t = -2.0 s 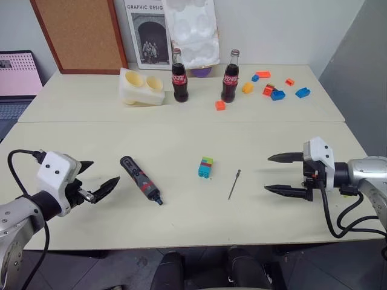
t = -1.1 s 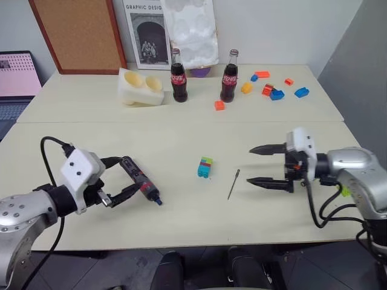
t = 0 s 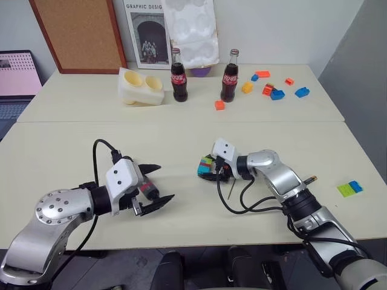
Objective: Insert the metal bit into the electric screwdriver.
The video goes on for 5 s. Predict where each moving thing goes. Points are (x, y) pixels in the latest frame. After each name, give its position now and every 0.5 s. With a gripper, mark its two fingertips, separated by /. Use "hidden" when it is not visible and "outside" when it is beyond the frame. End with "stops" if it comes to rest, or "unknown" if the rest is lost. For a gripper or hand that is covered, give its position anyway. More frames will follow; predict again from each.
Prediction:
black electric screwdriver: (141, 179) (143, 179) (137, 181) (136, 182) (138, 181) (141, 179) (141, 179) (141, 179) (153, 176) (196, 155) (205, 142)
multicolored toy brick stack: (205, 167) (262, 140) (302, 142) (301, 142) (304, 143) (307, 145) (307, 145) (307, 145) (307, 145) (306, 145) hidden
left gripper: (161, 167)/(175, 195) (186, 163)/(198, 192) (240, 152)/(249, 183) (199, 145)/(205, 177) (154, 151)/(154, 184) (152, 178)/(133, 206) (157, 179)/(141, 205) (150, 182)/(139, 192) (163, 175)/(155, 186) (209, 141)/(213, 154) (207, 124)/(218, 132)
right gripper: (203, 158)/(198, 175) (256, 137)/(252, 144) (295, 138)/(291, 144) (274, 147)/(267, 166) (247, 166)/(242, 198) (231, 184)/(228, 219) (229, 188)/(226, 224) (231, 187)/(227, 223) (235, 182)/(231, 217) (244, 154)/(237, 187) (239, 134)/(230, 164)

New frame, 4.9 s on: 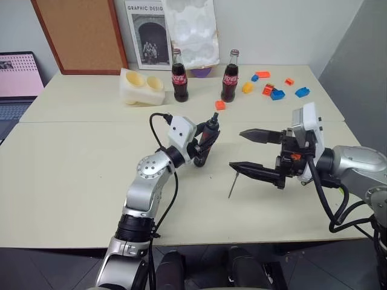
black electric screwdriver: (207, 141) (200, 145) (197, 143) (195, 143) (194, 143) (194, 143) (194, 143) (200, 145) (213, 149) (217, 157) (215, 162)
long metal bit: (234, 183) (233, 183) (230, 182) (229, 182) (228, 182) (228, 182) (235, 184) (238, 161) (240, 120) (240, 95) (233, 104)
left gripper: (209, 123)/(220, 131) (199, 128)/(210, 137) (195, 126)/(207, 134) (193, 126)/(205, 133) (192, 126)/(204, 133) (192, 126)/(205, 133) (192, 126)/(205, 133) (198, 127)/(211, 135) (212, 132)/(225, 140) (219, 139)/(231, 150) (216, 145)/(227, 157)
right gripper: (239, 134)/(229, 164) (241, 136)/(231, 167) (240, 157)/(249, 188) (225, 170)/(244, 185) (224, 177)/(238, 182) (228, 177)/(233, 180) (234, 180)/(235, 182) (236, 160)/(237, 163) (236, 124)/(237, 126) (236, 101)/(237, 104) (230, 108)/(231, 111)

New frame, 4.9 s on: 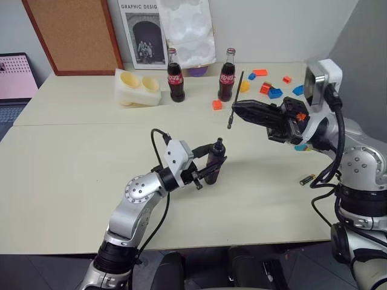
long metal bit: (236, 100) (223, 117) (224, 120) (225, 123) (229, 124) (226, 123) (224, 124) (220, 127) (217, 125) (221, 118) (224, 115)
left gripper: (216, 145)/(227, 156) (216, 145)/(227, 157) (216, 145)/(227, 158) (215, 146)/(227, 158) (215, 146)/(227, 158) (215, 146)/(226, 158) (215, 146)/(226, 159) (215, 147)/(226, 159) (214, 147)/(225, 159) (212, 149)/(223, 161) (211, 150)/(221, 163)
right gripper: (232, 105)/(233, 108) (221, 121)/(221, 124) (221, 124)/(222, 126) (222, 126)/(222, 128) (225, 127)/(226, 130) (222, 129)/(223, 132) (219, 131)/(220, 134) (217, 133)/(219, 135) (217, 131)/(218, 134) (217, 126)/(219, 129) (218, 125)/(219, 128)

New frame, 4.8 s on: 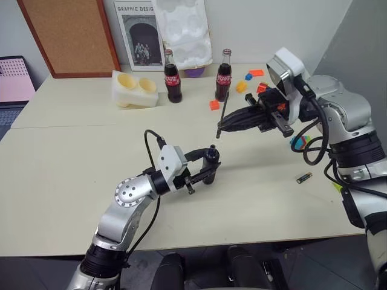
black electric screwdriver: (210, 165) (210, 167) (210, 169) (213, 174) stops
long metal bit: (223, 115) (225, 114) (226, 114) (229, 121) (220, 129) (221, 129) (222, 132) (222, 135) (224, 136) (226, 137) (217, 138)
left gripper: (210, 149)/(221, 162) (211, 151)/(221, 164) (211, 152)/(221, 166) (215, 157)/(224, 172) (213, 158)/(223, 172) stops
right gripper: (218, 124)/(219, 127) (218, 125)/(219, 128) (219, 125)/(220, 128) (221, 132)/(223, 136) (214, 139)/(215, 142) (216, 139)/(217, 142) (217, 141)/(218, 144) (216, 144)/(218, 146) (217, 144)/(218, 147) (217, 145)/(219, 148) (213, 145)/(215, 148)

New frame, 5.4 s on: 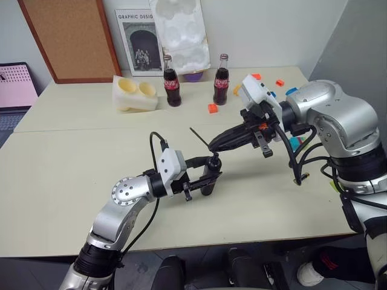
black electric screwdriver: (211, 175) (211, 175) (209, 176) (209, 176) (208, 176) (208, 176) (209, 176) (210, 175) (215, 181) (218, 184) (218, 184)
long metal bit: (203, 141) (207, 138) (216, 137) (223, 141) (218, 138) (219, 139) (223, 137) (238, 125) (245, 131) (244, 136) (238, 141)
left gripper: (212, 158)/(223, 172) (212, 158)/(223, 173) (210, 160)/(220, 175) (210, 160)/(220, 175) (209, 159)/(219, 173) (210, 159)/(219, 175) (210, 159)/(220, 175) (212, 157)/(222, 172) (218, 164)/(226, 181) (221, 168)/(229, 187) (221, 168)/(229, 187)
right gripper: (208, 147)/(210, 150) (210, 145)/(212, 148) (213, 146)/(215, 149) (216, 148)/(217, 151) (212, 145)/(213, 149) (213, 146)/(215, 149) (217, 144)/(219, 147) (228, 135)/(230, 139) (234, 141)/(235, 145) (232, 146)/(234, 150) (229, 151)/(231, 154)

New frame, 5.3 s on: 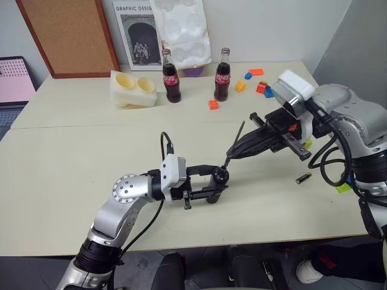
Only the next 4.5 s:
long metal bit: (235, 144) (234, 146) (233, 148) (233, 149) (232, 148) (232, 148) (228, 151) (225, 154) (222, 153) (227, 156)
right gripper: (227, 153)/(229, 157) (226, 156)/(228, 159) (224, 158)/(227, 161) (224, 159)/(226, 162) (223, 159)/(226, 162) (223, 158)/(226, 161) (222, 160)/(224, 163) (220, 162)/(223, 165) (219, 161)/(221, 165) (216, 162)/(223, 170)

